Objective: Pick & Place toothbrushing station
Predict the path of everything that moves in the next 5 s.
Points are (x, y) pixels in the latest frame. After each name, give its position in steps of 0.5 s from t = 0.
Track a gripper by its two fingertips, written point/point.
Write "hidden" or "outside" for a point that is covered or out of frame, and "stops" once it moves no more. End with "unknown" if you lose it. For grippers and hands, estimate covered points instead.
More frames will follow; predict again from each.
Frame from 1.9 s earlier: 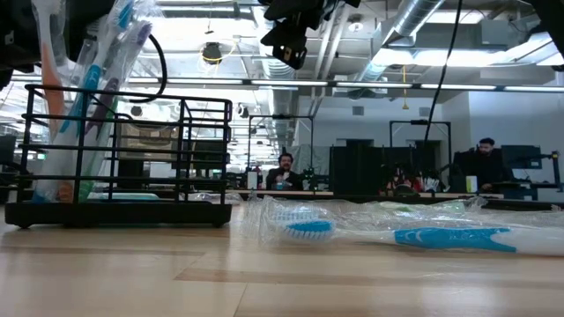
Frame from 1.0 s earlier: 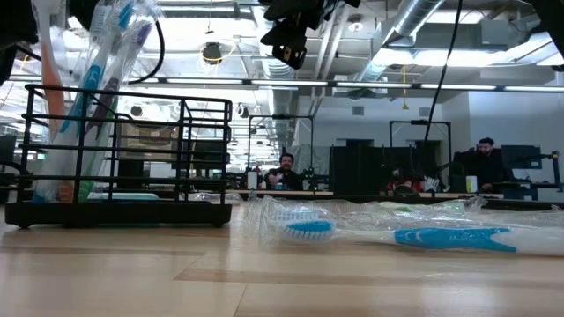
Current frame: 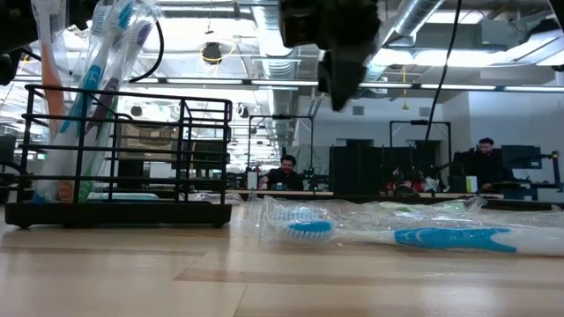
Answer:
robot's right gripper: (342, 97)/(339, 110) (391, 123)/(384, 133) (434, 99)/(422, 109) (481, 29)/(469, 43) outside/(554, 11) (548, 41)/(544, 49) (552, 80)/(549, 85) outside outside outside outside

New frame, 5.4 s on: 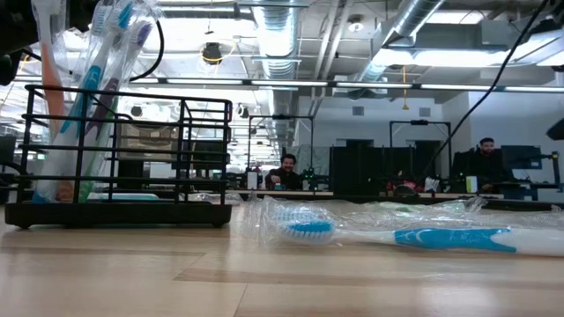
robot's right gripper: (552, 134)/(552, 134) (531, 79)/(531, 79) (497, 92)/(497, 92) (485, 90)/(485, 90) (485, 130)/(485, 130) (493, 152)/(493, 152) (547, 160)/(547, 160) outside outside outside outside

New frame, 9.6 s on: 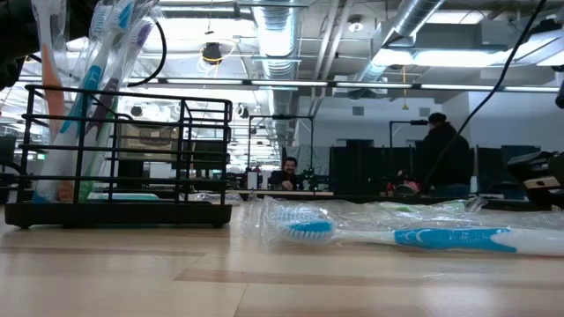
small teal mouthwash bottle: hidden hidden (538, 148) (465, 106) (406, 42) (365, 16) (336, 17) (308, 18) stops
robot's left gripper: outside outside outside outside outside outside outside outside (291, 17)/outside (302, 3)/outside outside
robot's right gripper: outside outside (558, 232)/(543, 234) (462, 151)/(454, 154) (404, 80)/(398, 86) (358, 44)/(354, 50) (319, 65)/(316, 69) (304, 50)/(301, 55) stops

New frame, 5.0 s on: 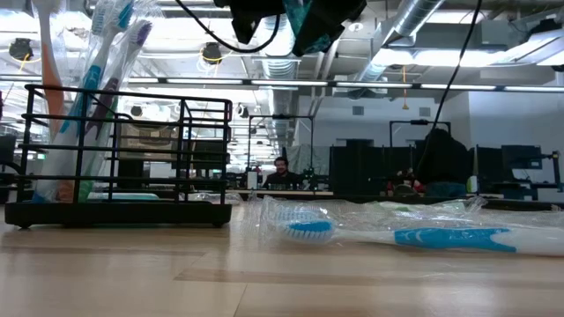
robot's left gripper: outside outside (291, 2)/outside (267, 27)/(264, 13) outside (274, 8)/outside (286, 1)/outside (308, 21)/outside (302, 28)/(304, 7) (303, 23)/(305, 12) (297, 13)/(298, 2)
robot's right gripper: (300, 49)/(297, 54) (303, 50)/(300, 55) (307, 50)/(304, 56) (315, 54)/(312, 59) (316, 53)/(313, 58) (310, 50)/(307, 56) (307, 51)/(304, 56) (308, 51)/(305, 57) (305, 50)/(302, 55) (306, 50)/(303, 55) (310, 47)/(304, 57)

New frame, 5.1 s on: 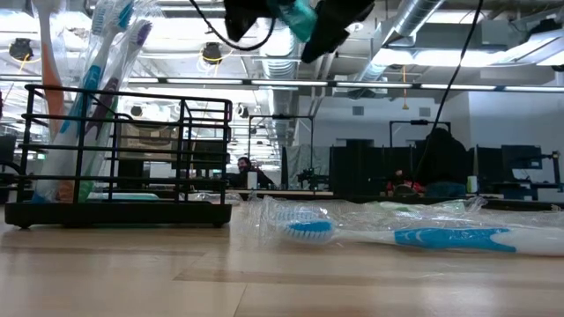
small teal mouthwash bottle: (298, 18) (279, 22) (248, 29) (216, 32) (184, 34) (152, 37) (145, 53) (140, 66) (139, 73) (135, 87) (134, 92)
robot's left gripper: (293, 10)/outside (282, 21)/(282, 10) (253, 31)/(250, 17) (219, 41)/(215, 28) (181, 40)/(175, 25) (163, 46)/(157, 31) (153, 73)/(147, 61) (150, 72)/(143, 60) (152, 81)/(144, 71) (147, 101)/(138, 92) (148, 100)/(139, 90)
robot's right gripper: (313, 48)/(306, 61) (331, 27)/(321, 45) (338, 28)/(330, 43) stops

